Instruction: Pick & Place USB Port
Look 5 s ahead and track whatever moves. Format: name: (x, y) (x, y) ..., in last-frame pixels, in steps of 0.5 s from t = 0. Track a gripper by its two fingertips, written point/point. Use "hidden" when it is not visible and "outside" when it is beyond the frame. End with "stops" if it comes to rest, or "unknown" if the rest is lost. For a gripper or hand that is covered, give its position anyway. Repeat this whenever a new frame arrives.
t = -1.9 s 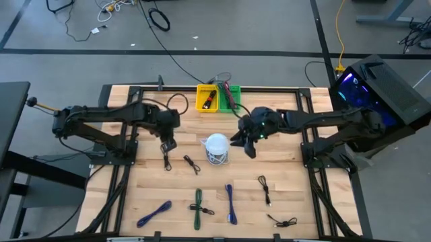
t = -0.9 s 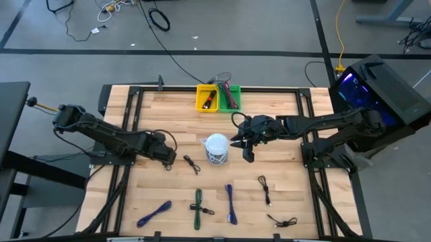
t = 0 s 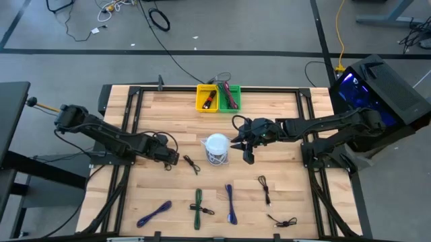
black USB cable: (166, 160) (168, 161) hidden (190, 111) (197, 101) (205, 99) stops
robot's left gripper: (164, 156)/(170, 158) (167, 159)/(168, 159) (178, 138)/(179, 139) (193, 103)/(193, 104) (201, 95)/(202, 95) (207, 93)/(209, 94) (207, 90)/(212, 92) (202, 97)/(202, 99) (187, 145)/(185, 152) (190, 158)/(186, 165) (192, 161)/(189, 167)

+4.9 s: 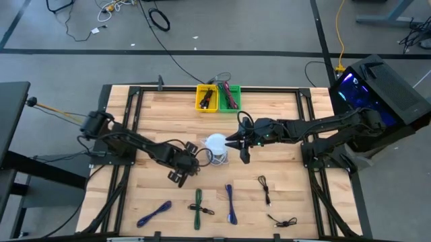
black USB cable: (192, 165) (192, 165) (190, 164) (188, 149) (189, 115) (190, 94) (198, 91) (200, 92) (202, 94) stops
robot's left gripper: (193, 160)/(189, 167) (193, 160)/(189, 167) (191, 164)/(191, 165) (186, 152)/(186, 153) (193, 115)/(193, 116) (190, 91)/(190, 92) (200, 92)/(201, 92) (201, 93)/(202, 93) (199, 94)/(203, 95) (201, 110)/(199, 112) (186, 151)/(182, 155)

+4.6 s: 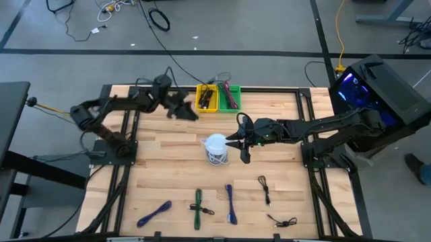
dark blue cable bundle: (154, 214) (154, 214) (154, 214) (154, 214) (154, 214) (154, 214) (154, 213) (159, 203) (170, 175) (185, 141) (201, 131)
robot's left gripper: (199, 119)/(196, 120) (181, 154)/(179, 159) (158, 172)/(160, 177) (145, 199)/(149, 202) (149, 212)/(152, 216) (149, 213)/(152, 217) (149, 214)/(152, 218) (157, 211)/(158, 212) (172, 182)/(172, 182) (185, 138)/(185, 139) (203, 133)/(203, 133)
robot's right gripper: (226, 144)/(226, 139) (226, 144)/(226, 139) (225, 144)/(226, 139) (225, 144)/(226, 139) (225, 143)/(225, 138) (225, 143)/(225, 138) (225, 143)/(225, 138) (225, 143)/(225, 139) (225, 143)/(225, 138) (220, 140)/(221, 135) (215, 136)/(215, 128)

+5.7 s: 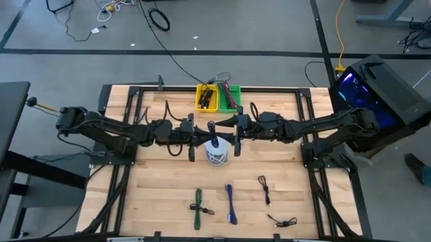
dark blue cable bundle: (213, 134) (218, 130) (223, 116) (236, 86) (236, 84) (235, 87) (234, 89) stops
robot's left gripper: (215, 137)/(215, 137) (222, 134)/(222, 135) (217, 127)/(217, 131) (206, 130)/(207, 133) (207, 130)/(208, 133) (207, 129)/(208, 133) (207, 129)/(208, 133) (207, 129)/(208, 133) (201, 137)/(202, 140) (189, 169)/(189, 173) (192, 198)/(191, 201)
robot's right gripper: (214, 132)/(215, 123) (215, 130)/(215, 128) (218, 113)/(218, 113) (232, 85)/(232, 85) (233, 80)/(233, 80) (231, 85)/(232, 84) (232, 87)/(232, 86) (232, 86)/(236, 84) (227, 84)/(230, 80) (224, 106)/(225, 99) (223, 108)/(225, 101)

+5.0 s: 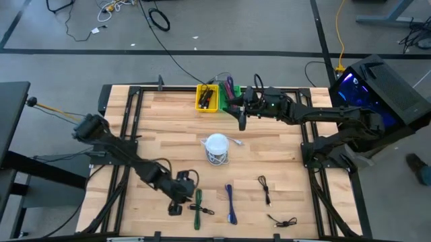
black USB cable: (201, 209) (201, 209) (201, 209) (201, 208) (189, 161) (186, 118) (192, 96) (199, 92) stops
robot's left gripper: (192, 198)/(191, 201) (197, 210)/(196, 213) (198, 208)/(197, 211) (196, 208)/(196, 208) (188, 164)/(188, 164) (183, 115)/(183, 115) (191, 97)/(191, 97) (199, 98)/(199, 98) (199, 95)/(199, 95) stops
robot's right gripper: (223, 108)/(225, 101) (224, 109)/(226, 102) (224, 109)/(226, 102) (224, 110)/(227, 103) (225, 111)/(227, 104) (225, 113)/(227, 106) (223, 115)/(226, 108) (222, 119)/(224, 112) stops

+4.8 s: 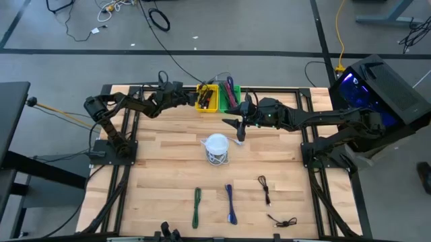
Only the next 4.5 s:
green cable bundle: (197, 208) (197, 208) (197, 208) (197, 208) (197, 208) (197, 208) (197, 208) (197, 208) (197, 207) (195, 198)
robot's left gripper: (199, 94)/(200, 94) (199, 93)/(202, 94) (204, 121)/(203, 123) (188, 163)/(187, 165) (181, 182)/(182, 186) (188, 194)/(191, 199) (192, 203)/(196, 207) (196, 200)/(201, 204) (196, 199)/(199, 202) (201, 200)/(201, 200)

